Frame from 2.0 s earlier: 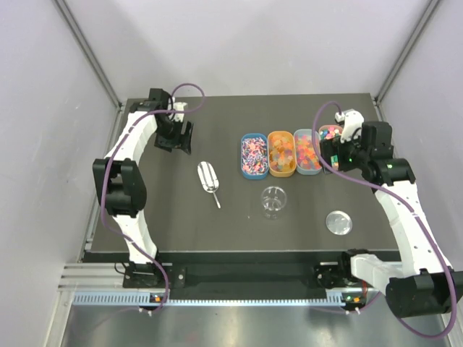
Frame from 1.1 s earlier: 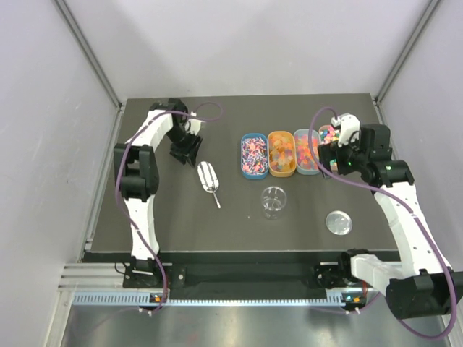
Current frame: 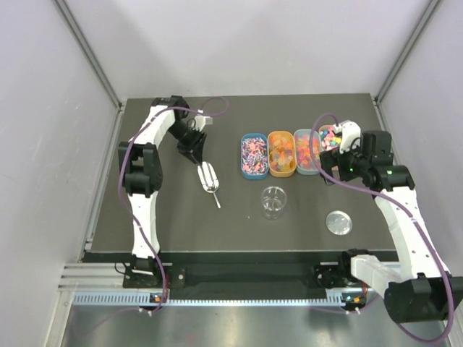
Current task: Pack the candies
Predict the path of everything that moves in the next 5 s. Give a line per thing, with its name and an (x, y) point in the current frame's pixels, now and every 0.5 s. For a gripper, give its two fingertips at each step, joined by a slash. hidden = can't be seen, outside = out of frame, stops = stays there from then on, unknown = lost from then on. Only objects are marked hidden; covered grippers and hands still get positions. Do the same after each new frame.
metal scoop: (209, 180) (211, 179) (211, 184) (216, 160) (224, 124) (228, 115) (233, 117) stops
robot's left gripper: (197, 163)/(201, 165) (204, 163)/(205, 163) (206, 168)/(206, 168) (202, 152)/(202, 152) (210, 115)/(210, 115) (211, 107)/(211, 107) (217, 107)/(217, 107) (217, 112)/(217, 112) stops
robot's right gripper: (322, 173)/(347, 163) (323, 175)/(348, 165) (322, 177)/(348, 167) (321, 157)/(346, 144) (271, 142)/(287, 122) (241, 127)/(256, 104) (244, 140)/(257, 119) (246, 139)/(257, 121) (239, 145)/(245, 132) (240, 142)/(246, 130) (243, 137)/(247, 128)

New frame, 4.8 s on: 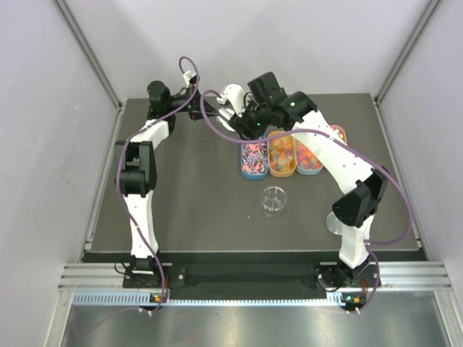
metal scoop: (233, 121) (234, 120) (237, 131) (292, 123) (313, 116) (325, 129) (341, 152) (345, 160) (343, 158) (342, 156) (341, 154)
robot's left gripper: (219, 112)/(219, 112) (219, 113)/(219, 113) (218, 117)/(214, 106) (199, 115)/(196, 104) (210, 59)/(207, 64) (170, 86)/(194, 84) (205, 112)/(227, 116) (223, 107)/(241, 110) (245, 122)/(259, 125) (250, 126)/(263, 129) (256, 127)/(269, 131)
robot's right gripper: (242, 138)/(248, 126) (248, 131)/(249, 129) (251, 139)/(252, 137) (307, 127)/(308, 126) (328, 130)/(329, 129) (338, 142)/(340, 142) (355, 169)/(357, 168) (355, 166)/(356, 165) (353, 165)/(354, 165) (352, 162)/(353, 162) (349, 161)/(350, 160)

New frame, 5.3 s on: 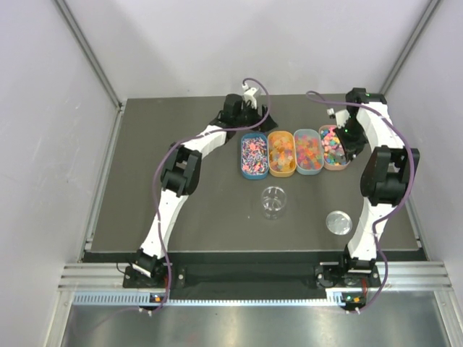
metal scoop: (341, 154) (336, 152) (334, 150) (333, 150) (330, 151) (330, 150) (332, 145) (332, 137) (318, 165) (304, 178) (297, 184)
robot's left gripper: (266, 122)/(278, 126) (292, 129)/(302, 134) (291, 127)/(302, 132) (291, 131)/(301, 136) (288, 127)/(299, 133) (287, 120)/(299, 128) (215, 86)/(232, 90) (215, 108)/(232, 113) (193, 114)/(211, 118) (187, 118)/(205, 123) (180, 127)/(199, 130)
robot's right gripper: (348, 161)/(350, 160) (346, 163)/(347, 163) (342, 162)/(343, 161) (339, 168)/(340, 168) (333, 171)/(335, 171) (335, 164)/(336, 163) (341, 165)/(342, 164) (345, 163)/(346, 162) (346, 177)/(347, 175) (327, 189)/(327, 187) (324, 187)/(323, 186)

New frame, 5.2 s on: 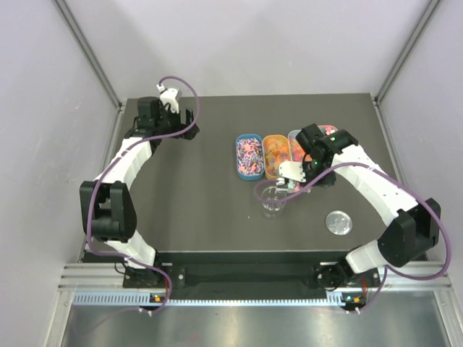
metal scoop: (295, 186) (291, 185) (287, 187) (289, 191) (289, 190) (285, 192) (281, 193) (273, 172) (265, 154) (265, 149) (279, 146)
robot's left gripper: (179, 126)/(198, 130) (177, 128)/(197, 131) (174, 130)/(194, 131) (173, 128)/(192, 129) (174, 129)/(193, 130) (169, 129)/(188, 129) (169, 131)/(187, 130) (200, 116)/(214, 119) (243, 138)/(253, 141) (247, 148)/(257, 151) (245, 122)/(258, 128)
robot's right gripper: (325, 185)/(325, 183) (323, 181)/(323, 179) (321, 179)/(320, 177) (327, 188)/(326, 187) (328, 179)/(328, 177) (325, 176)/(325, 174) (322, 174)/(321, 173) (311, 170)/(311, 168) (296, 161)/(296, 159) (295, 157)/(296, 155) (308, 152)/(308, 151)

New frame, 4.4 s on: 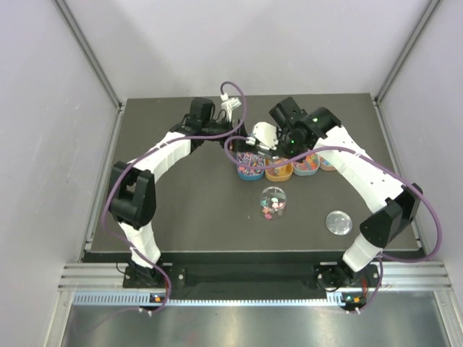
metal scoop: (263, 149) (276, 147) (297, 137) (304, 149) (312, 164) (313, 165) (312, 160) (311, 154) (309, 150) (306, 152) (303, 152)
robot's left gripper: (247, 147)/(257, 150) (247, 131)/(259, 136) (224, 113)/(242, 121) (219, 126)/(237, 133) (217, 125)/(236, 133) (215, 130)/(234, 137) (214, 135)/(234, 142) (214, 137)/(233, 144) stops
robot's right gripper: (295, 157)/(296, 156) (303, 153)/(304, 152) (316, 148)/(317, 146) (320, 160)/(321, 159) (329, 178)/(330, 178) (328, 177)/(330, 176) (330, 171)/(331, 170) (328, 164)/(329, 163) (326, 159)/(327, 158) (322, 159)/(323, 158) (319, 167)/(320, 166)

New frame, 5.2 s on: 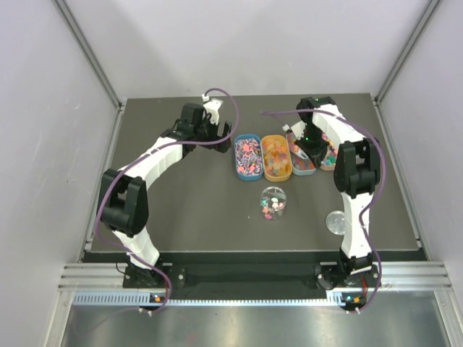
metal scoop: (302, 153) (298, 150) (299, 151) (302, 154) (305, 142) (309, 175) (303, 181) (297, 187) (292, 191) (285, 186) (282, 192)
robot's left gripper: (211, 138)/(231, 145) (211, 139)/(231, 145) (213, 136)/(233, 142) (214, 131)/(233, 138) (212, 124)/(231, 133) (202, 127)/(223, 137) (199, 127)/(219, 137) (191, 129)/(213, 137) stops
robot's right gripper: (317, 167)/(318, 166) (311, 165)/(312, 164) (313, 166)/(314, 165) (316, 172)/(317, 171) (323, 159)/(324, 158) (340, 189)/(341, 187) (332, 185)/(332, 183) (329, 182)/(328, 180) (328, 178)/(327, 176) (321, 172)/(321, 170) (321, 177)/(320, 175)

